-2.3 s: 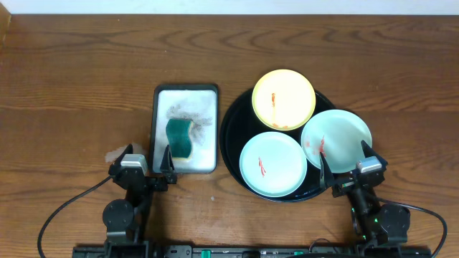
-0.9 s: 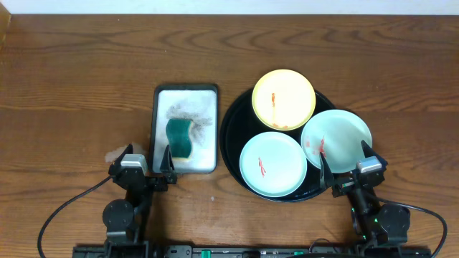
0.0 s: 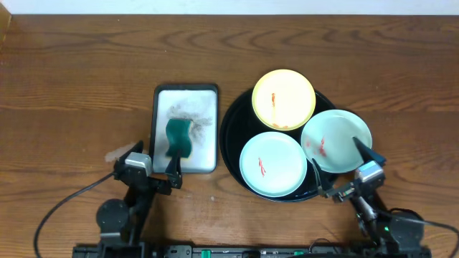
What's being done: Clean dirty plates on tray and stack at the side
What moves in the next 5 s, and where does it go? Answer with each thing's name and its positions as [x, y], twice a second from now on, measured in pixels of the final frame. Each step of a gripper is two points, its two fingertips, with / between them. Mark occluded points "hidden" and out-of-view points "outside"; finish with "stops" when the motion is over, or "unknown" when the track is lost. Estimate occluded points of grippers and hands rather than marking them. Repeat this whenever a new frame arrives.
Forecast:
green and yellow sponge: [179, 138] [179, 138] [179, 138] [180, 141] [181, 142] [179, 142] [178, 148] [180, 152] [199, 145] [239, 146] [263, 155]
robot's left gripper: [143, 142]/[177, 148] [140, 139]/[175, 137] [157, 147]/[186, 142] [168, 146]/[185, 143] [171, 149]/[187, 146] [171, 140]/[185, 137] [177, 144]/[179, 143] [176, 147]/[178, 146] [190, 131]/[192, 131] [240, 139]/[241, 139] [274, 156]/[276, 155]
robot's right gripper: [314, 158]/[353, 138] [322, 133]/[360, 119] [312, 127]/[343, 124] [314, 137]/[339, 137] [315, 136]/[338, 136] [316, 140]/[339, 140] [316, 161]/[341, 166] [302, 164]/[325, 165] [301, 168]/[306, 168] [304, 161]/[304, 161] [303, 161]/[303, 161]

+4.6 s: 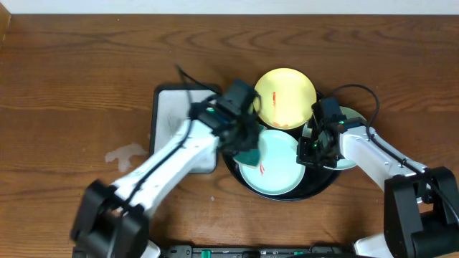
green and yellow sponge: [249, 148] [267, 157] [252, 157] [275, 154] [265, 153] [256, 152] [261, 156] [278, 164] [236, 133] [179, 130] [180, 138]
light blue plate: [272, 162] [271, 161] [268, 160] [270, 159] [268, 157] [267, 154] [268, 154] [270, 156] [270, 154] [271, 156] [283, 142]
light blue plate: [336, 138] [337, 139] [337, 143] [339, 142] [339, 148] [339, 154] [340, 154] [341, 149] [348, 147] [347, 142] [347, 140]
yellow plate: [285, 98] [286, 98] [289, 98] [290, 98] [296, 99] [302, 100] [303, 100] [300, 98] stops
robot's left gripper: [249, 142]/[250, 142] [271, 156]/[273, 156] [246, 153]/[247, 153] [278, 152]/[280, 152] [272, 167]/[274, 167] [243, 150]/[245, 150] [274, 142]/[276, 142] [278, 161]/[279, 161] [233, 123]/[235, 123] [174, 124]/[184, 123] [158, 119]/[184, 114]
robot's right gripper: [304, 161]/[304, 161] [303, 161]/[303, 161] [301, 161]/[301, 161] [302, 160]/[302, 160] [302, 161]/[302, 161] [299, 162]/[299, 162] [302, 160]/[302, 160] [303, 160]/[303, 160] [302, 161]/[305, 162] [305, 159]/[305, 159] [316, 136]/[316, 136]

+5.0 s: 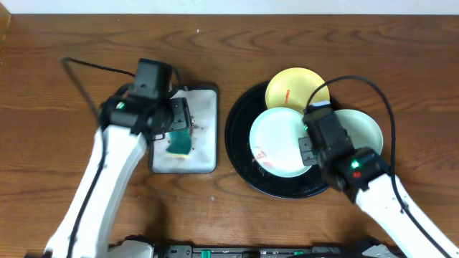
light blue plate: [283, 142] [281, 135] [279, 131] [278, 130] [278, 130] [278, 130] [278, 130] [282, 128] [282, 130] [341, 108] [401, 111]
robot's left gripper: [158, 119]/[184, 114] [147, 119]/[180, 113] stops
robot's right gripper: [316, 136]/[316, 136] [311, 129]/[311, 129] [304, 128]/[304, 128] [305, 127]/[305, 127] [305, 127]/[305, 127] [305, 127]/[305, 127] [305, 127]/[305, 127] [304, 128]/[304, 128] [305, 126]/[305, 126] [371, 102]/[371, 102] [453, 133]/[453, 133]

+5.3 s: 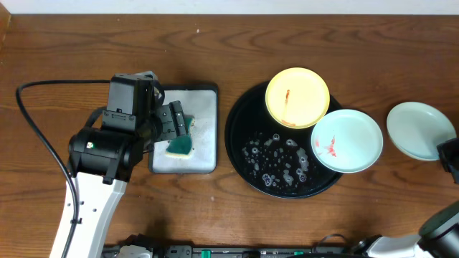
light blue plate: [347, 140] [347, 140] [347, 140] [338, 142] [329, 143] [307, 150] [283, 160] stops
robot's left gripper: [147, 120]/[181, 113] [147, 120]/[181, 113] [147, 120]/[181, 113] [147, 120]/[181, 113] [147, 120]/[181, 113] [147, 120]/[181, 113] [147, 120]/[181, 113] [150, 124]/[182, 118] [173, 142]/[188, 140] [179, 140]/[191, 139] [180, 135]/[186, 134]
robot's right gripper: [446, 157]/[446, 157] [422, 119]/[430, 132] [368, 129]/[390, 135] [376, 143]/[388, 146] [377, 154]/[377, 154] [327, 154]/[327, 154] [310, 152]/[319, 155] [319, 128]/[332, 128] [320, 134]/[332, 133] [320, 135]/[331, 135] [320, 139]/[333, 139]

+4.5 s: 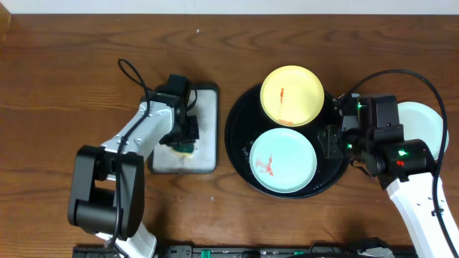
green and yellow sponge: [183, 140] [181, 140] [207, 143] [239, 145] [262, 152] [269, 161] [265, 156] [282, 161] [260, 156] [266, 155] [274, 159]
light blue plate: [283, 160] [283, 160] [283, 160] [283, 160] [282, 160] [281, 159] [276, 157] stops
yellow plate: [292, 96] [292, 96] [292, 96] [292, 96] [292, 96] [295, 96] [300, 97] stops
robot's left gripper: [179, 140]/[191, 139] [180, 135]/[186, 134] [180, 133]/[182, 133] [234, 128]/[236, 128] [281, 149]/[283, 149] [260, 154]/[261, 154] [272, 145]/[273, 145] [291, 163]/[293, 163] [251, 153]/[253, 153] [268, 144]/[269, 144] [286, 162]/[288, 162]
robot's right gripper: [320, 135]/[331, 135] [320, 139]/[333, 139] [320, 145]/[332, 146] [312, 159]/[317, 159] [313, 159]/[313, 159] [312, 159]/[312, 159] [307, 161]/[307, 161] stops

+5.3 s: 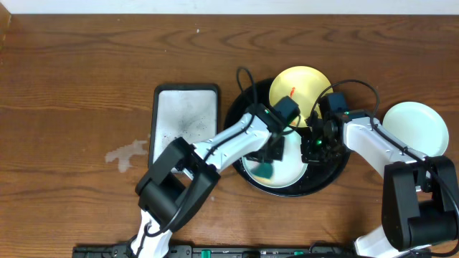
green and yellow sponge: [264, 162] [237, 153] [210, 144] [184, 135] stops
light blue plate: [275, 156] [283, 152] [290, 148] [298, 145] [292, 132] [288, 124] stops
robot's left gripper: [264, 158]/[266, 159] [248, 134]/[250, 135] [194, 101]/[196, 100] [174, 120]/[189, 117] [160, 118]/[190, 111] stops
robot's right gripper: [306, 161]/[306, 161] [306, 161]/[306, 161] [318, 154]/[318, 154] [329, 138]/[329, 138] [319, 133]/[319, 133] [317, 121]/[317, 121] stops

